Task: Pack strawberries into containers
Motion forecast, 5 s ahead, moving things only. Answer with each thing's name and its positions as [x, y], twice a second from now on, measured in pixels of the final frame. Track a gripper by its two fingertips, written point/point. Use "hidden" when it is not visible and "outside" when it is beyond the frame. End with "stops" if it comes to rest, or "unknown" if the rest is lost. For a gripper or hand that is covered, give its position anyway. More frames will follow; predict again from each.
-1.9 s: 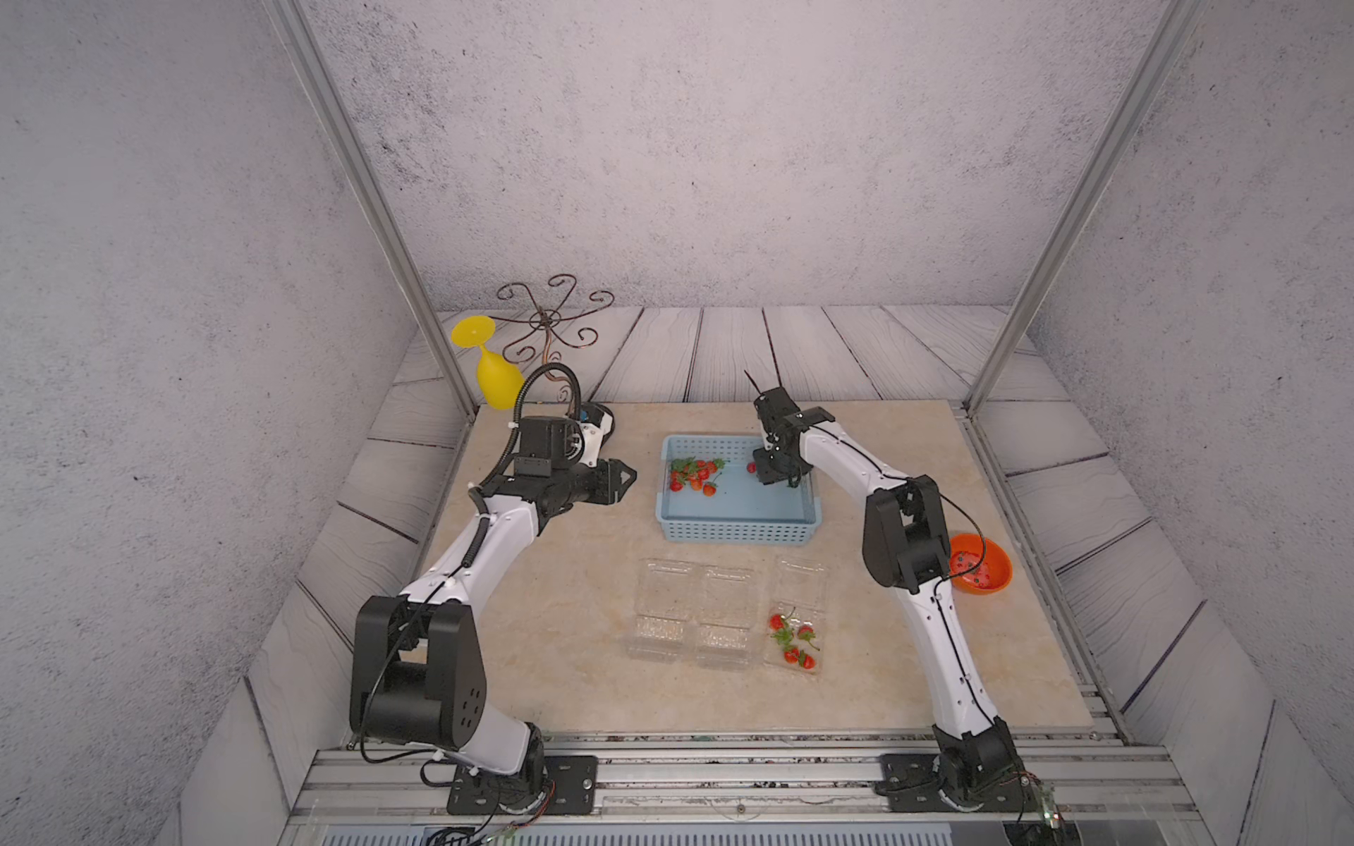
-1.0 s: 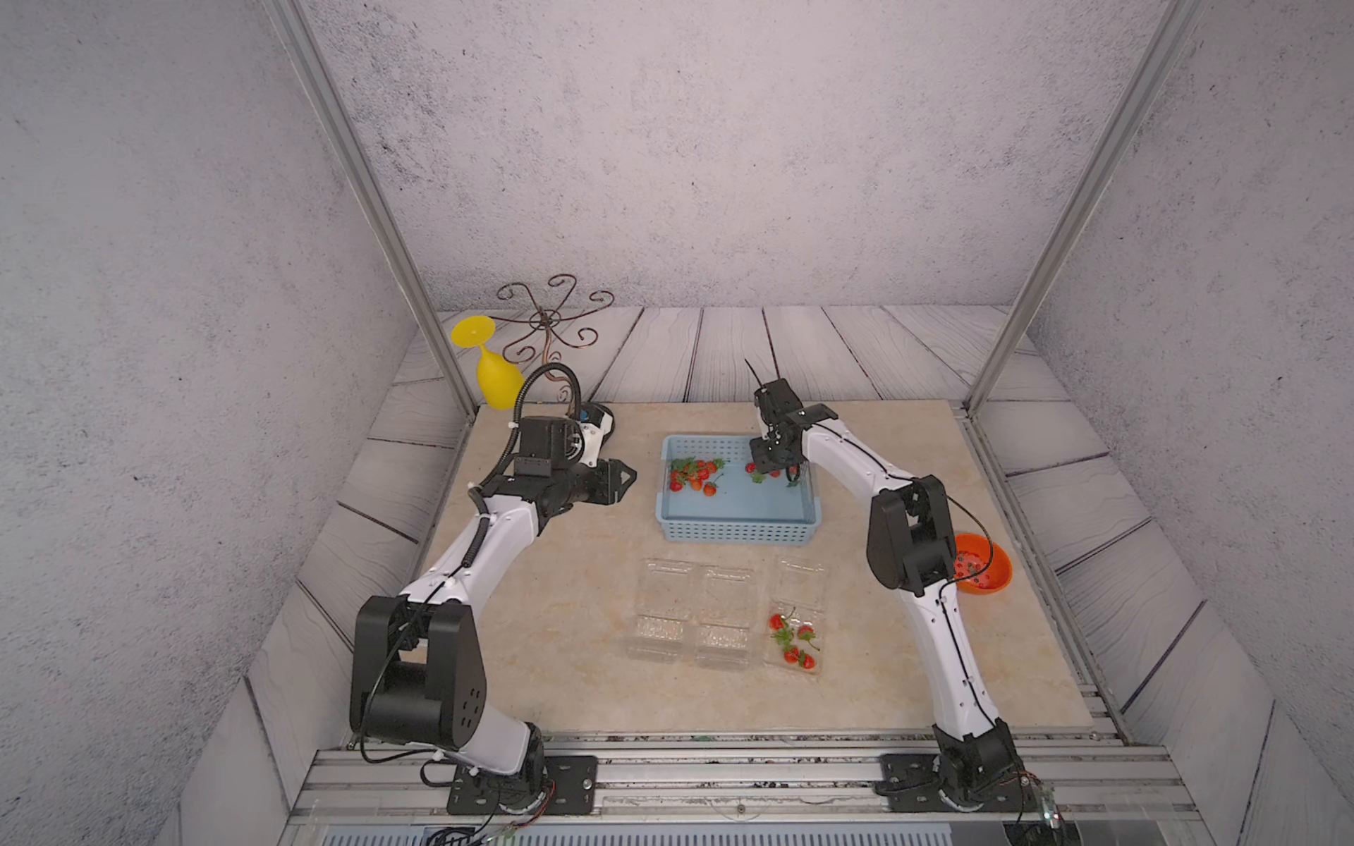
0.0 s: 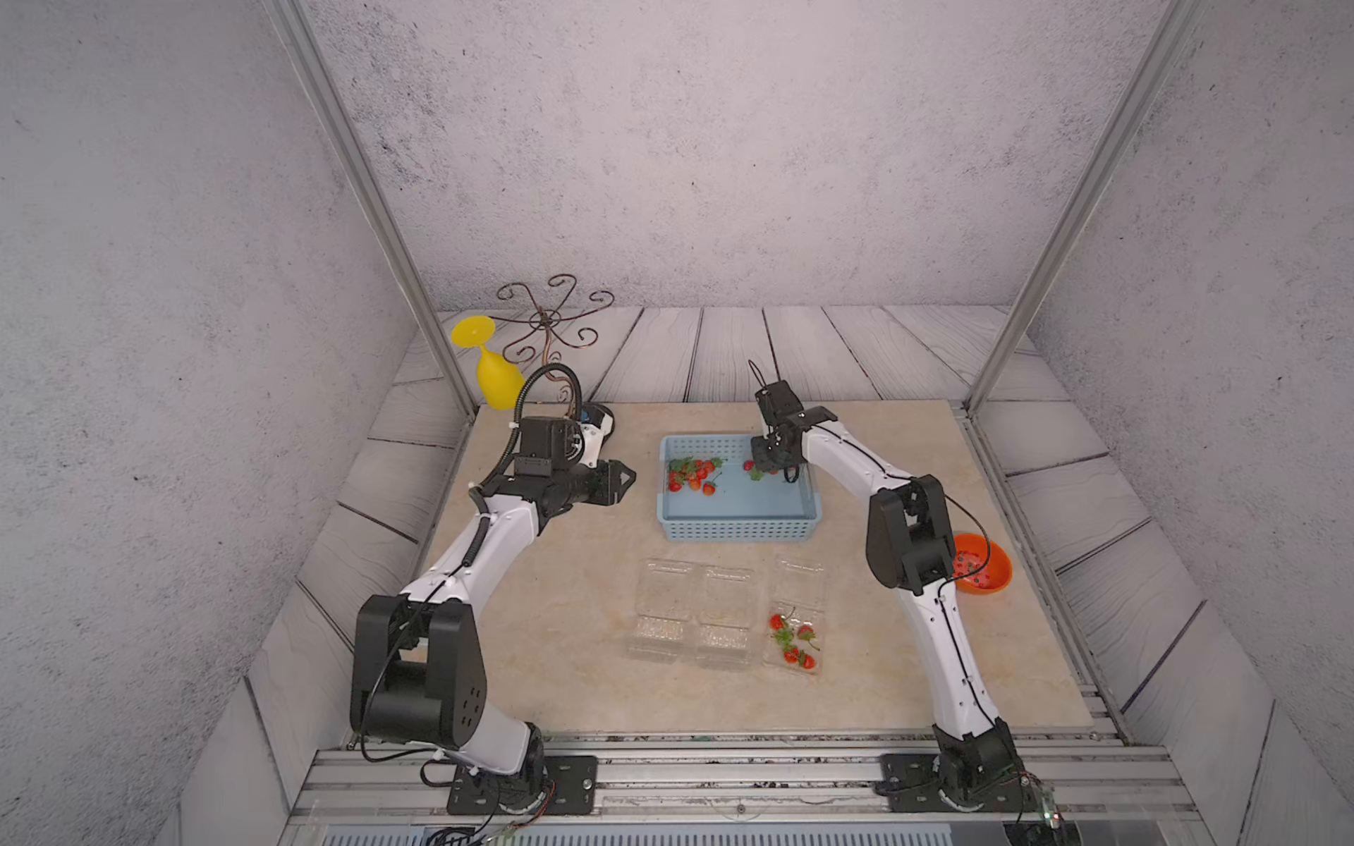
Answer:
red strawberry: [772, 472] [772, 472] [772, 472] [772, 472] hidden hidden hidden hidden [802, 643] [804, 639] [807, 630]
robot's left gripper: [615, 474]/[635, 476] [614, 474]/[634, 477] [613, 476]/[634, 479] [613, 475]/[634, 478] [613, 475]/[634, 477] [615, 472]/[635, 475] [620, 468]/[640, 472] [619, 465]/[640, 470] [628, 467]/[649, 473] [646, 471]/[666, 477] [676, 488]/[696, 496]
robot's right gripper: [765, 459]/[778, 457] [762, 458]/[778, 455] [762, 463]/[780, 460] [765, 465]/[778, 463] [768, 472]/[778, 470] [777, 465]/[789, 464] [787, 591]/[799, 587] [790, 629]/[812, 623] [809, 623]/[830, 620] [815, 633]/[832, 632] [835, 617]/[858, 618]

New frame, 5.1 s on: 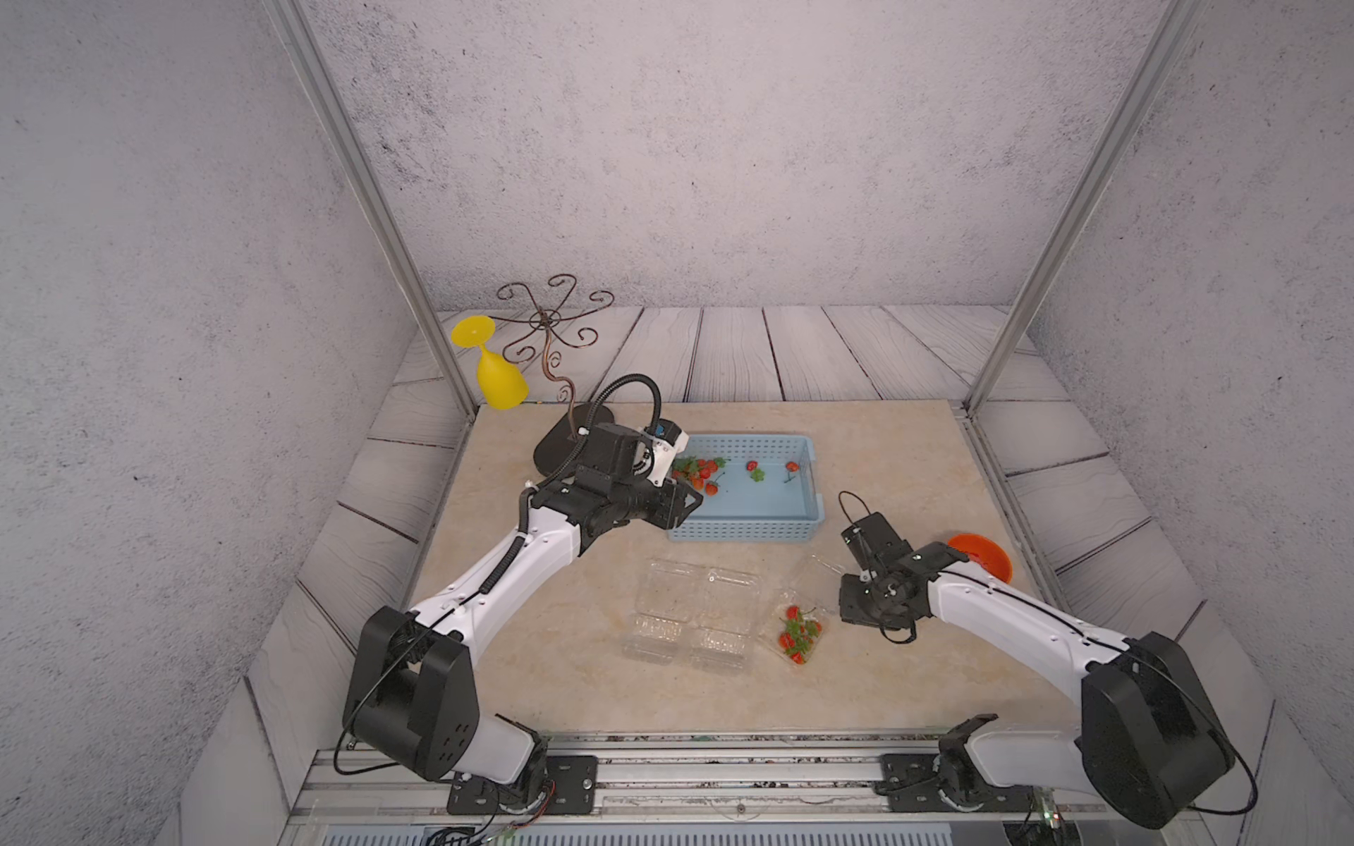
robot's left gripper: [681, 492]/[701, 500] [689, 513]/[708, 522] [689, 513]/[708, 521] [693, 510]/[712, 518] [695, 511]/[714, 519] [695, 511]/[714, 519] [696, 511]/[714, 519] [712, 518]/[730, 524] [734, 535]/[751, 541] [750, 539]/[765, 545] [769, 545]/[782, 551]
robot's right gripper: [844, 611]/[868, 615] [832, 589]/[852, 599] [830, 585]/[842, 591] [843, 580]/[849, 583] [843, 583]/[852, 588] [841, 585]/[846, 588] [847, 577]/[848, 578] [852, 565]/[853, 565] [846, 564]/[847, 565] [840, 560]/[841, 560] [836, 557]/[837, 557]

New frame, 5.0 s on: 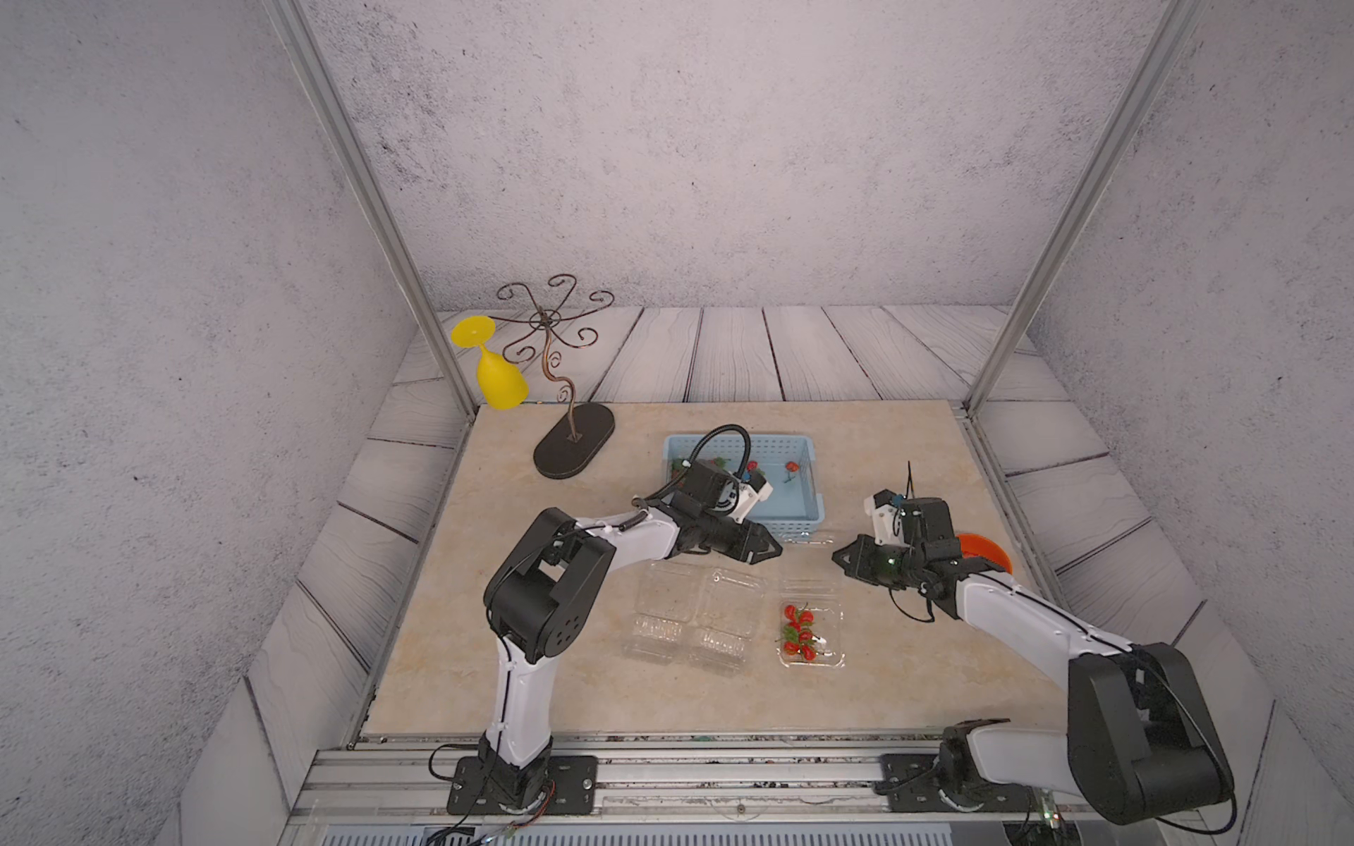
clear clamshell container with strawberries: [810, 607] [804, 605] [806, 599] [808, 593] [812, 597] [816, 602] [820, 603] [825, 597] stops
red strawberry: [806, 626] [804, 624] [806, 618] [808, 612] [811, 615] [813, 618] [815, 617] [818, 608] [823, 599] stops
robot's left gripper: [769, 545]/[782, 551] [781, 542]/[793, 547] [787, 539]/[798, 544] [790, 540]/[801, 545] [799, 548]/[809, 554] [804, 551]/[814, 557] [807, 550]/[816, 558] [809, 557]/[818, 565] [809, 565]/[818, 573] [814, 572]/[824, 581] [817, 586]/[827, 597]
robot's right gripper: [836, 557]/[837, 557] [832, 556]/[832, 557] [823, 541]/[833, 544] [827, 539]/[846, 546] [847, 596]/[868, 607] [847, 653]/[856, 658] [838, 677]/[844, 680] [835, 647]/[841, 650] [844, 625]/[850, 628] [854, 609]/[861, 613] [876, 581]/[895, 596]

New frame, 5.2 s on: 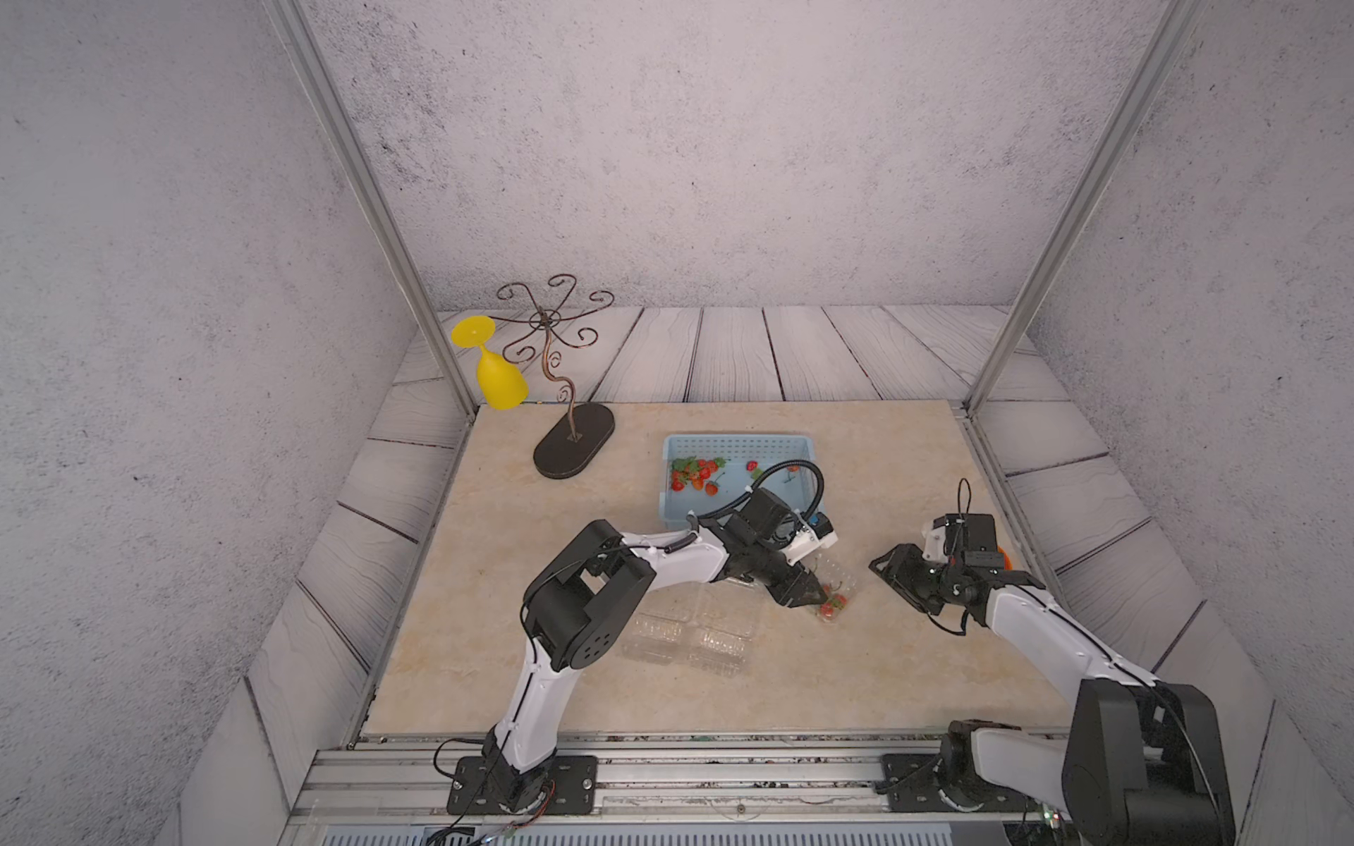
clear clamshell container with strawberries: [827, 590] [826, 591] [825, 592] [825, 599] [822, 597] [824, 591] [845, 556] [853, 544] stops
red strawberry: [831, 601] [831, 601] [831, 601] [831, 603] [828, 603] hidden hidden [855, 546] stops
robot's left gripper: [817, 588]/[827, 600] [817, 588]/[827, 600] [817, 588]/[827, 600] [816, 585]/[826, 598] [706, 470]/[723, 474] [607, 470]/[624, 465] [610, 474]/[626, 469] [614, 465]/[632, 464] [617, 477]/[635, 479] stops
robot's right gripper: [872, 566]/[891, 583] [855, 572]/[870, 587] [853, 576]/[862, 585] [853, 579]/[869, 594] [804, 560]/[823, 562] [788, 614]/[807, 614] [820, 583]/[841, 588] [827, 500]/[847, 504] [769, 458]/[789, 456] [755, 474]/[773, 469] [755, 478]/[772, 472]

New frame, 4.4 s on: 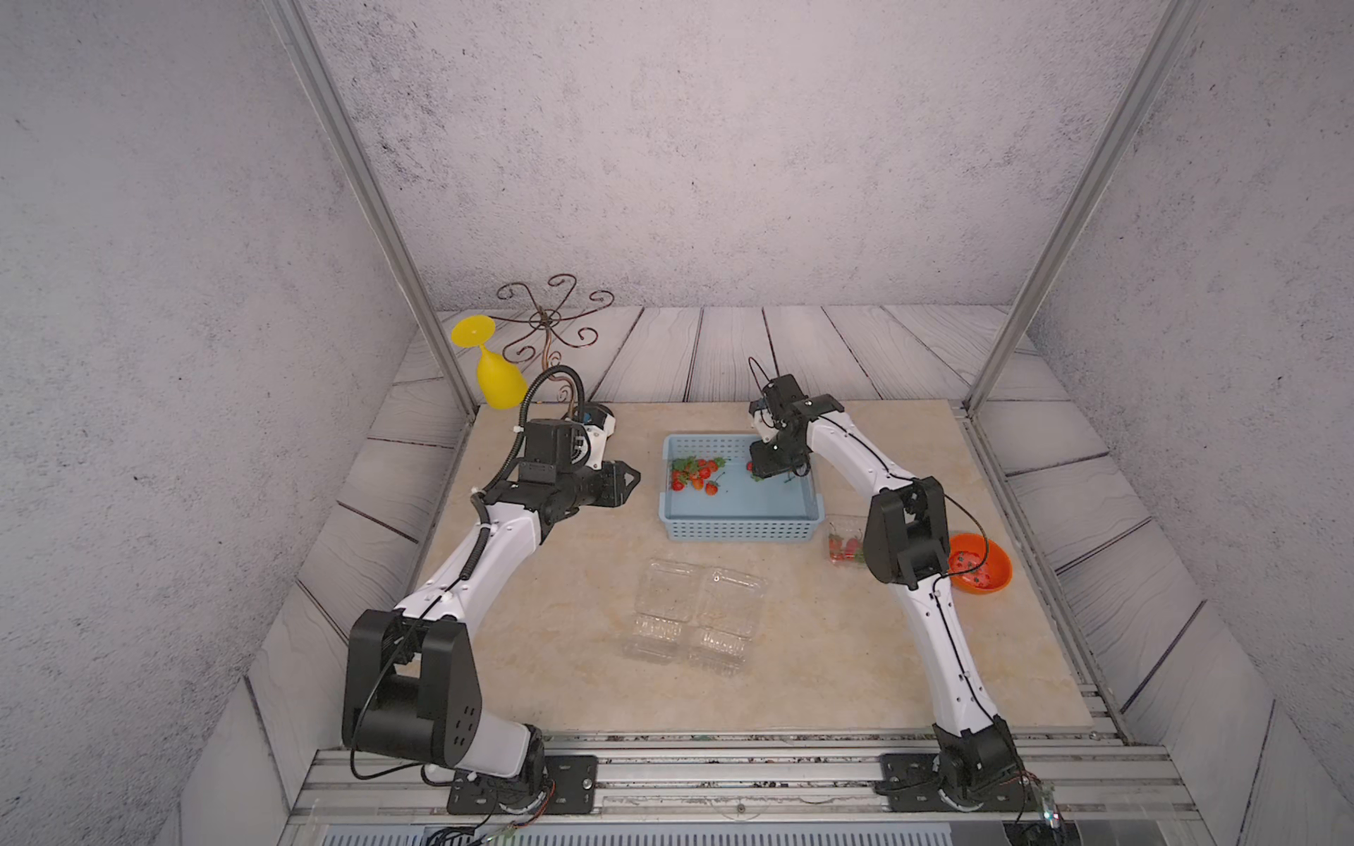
red strawberry: [753, 467] [753, 467] [755, 467] [758, 467] [760, 473] [731, 560] [712, 630] [716, 643] stops
robot's right gripper: [755, 472]/[772, 467] [755, 477]/[773, 471] [752, 474]/[765, 469] [754, 474]/[756, 474] [763, 475]/[763, 475] [727, 585]/[728, 584] [714, 633]/[720, 627] [708, 572]/[725, 560] [718, 470]/[738, 467] [709, 471]/[724, 472] [711, 469]/[712, 469]

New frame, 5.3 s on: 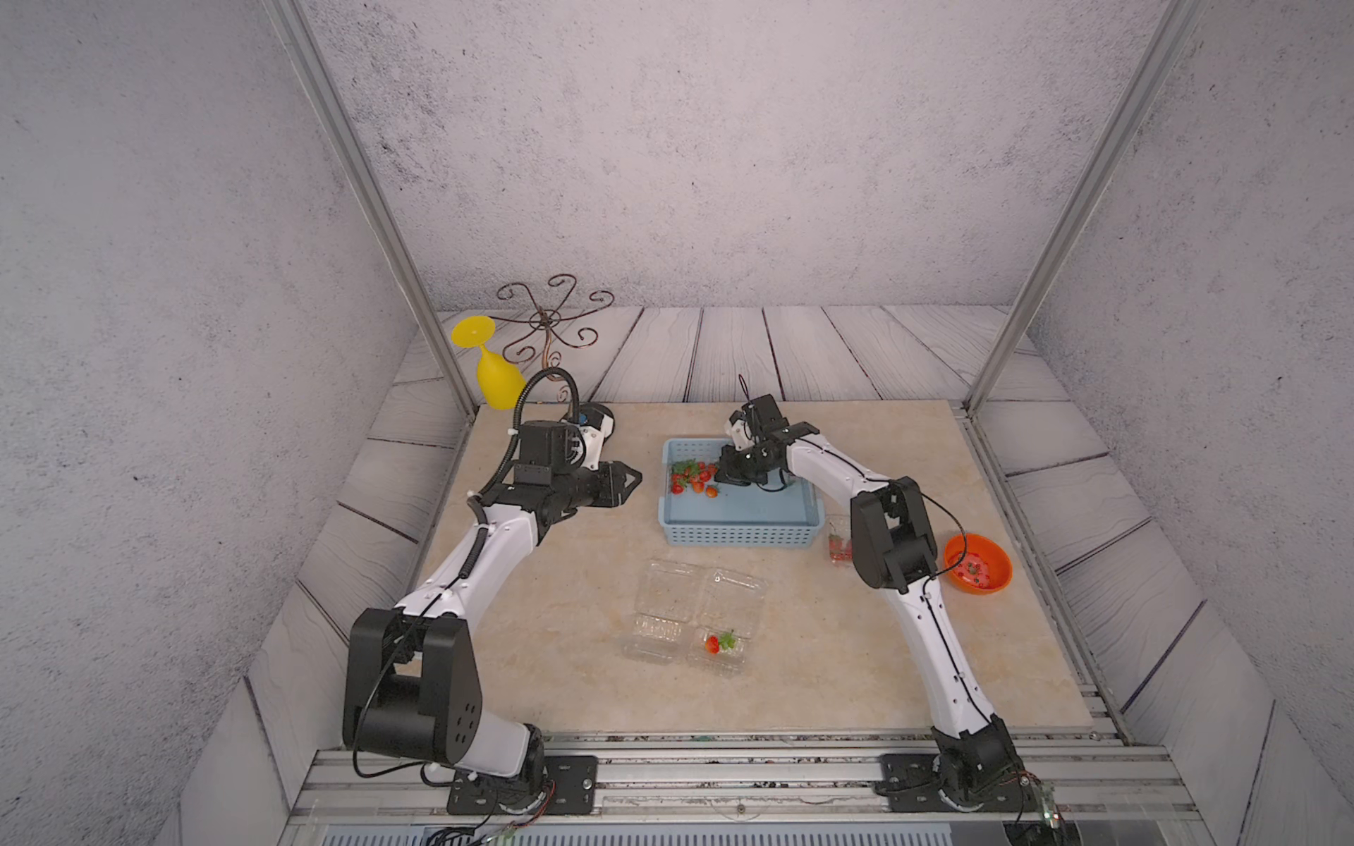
red strawberry: [715, 472] [734, 480] [736, 572] [732, 632] [732, 647] stops
robot's right gripper: [715, 478]/[716, 478] [732, 461]/[732, 461] [726, 580]/[727, 580] [719, 621]/[722, 619] [712, 576]/[728, 566] [722, 479]/[741, 478] [711, 471]/[726, 472] [710, 472]/[720, 473] [714, 472]/[714, 472] [721, 483]/[721, 483] [734, 486]/[734, 486]

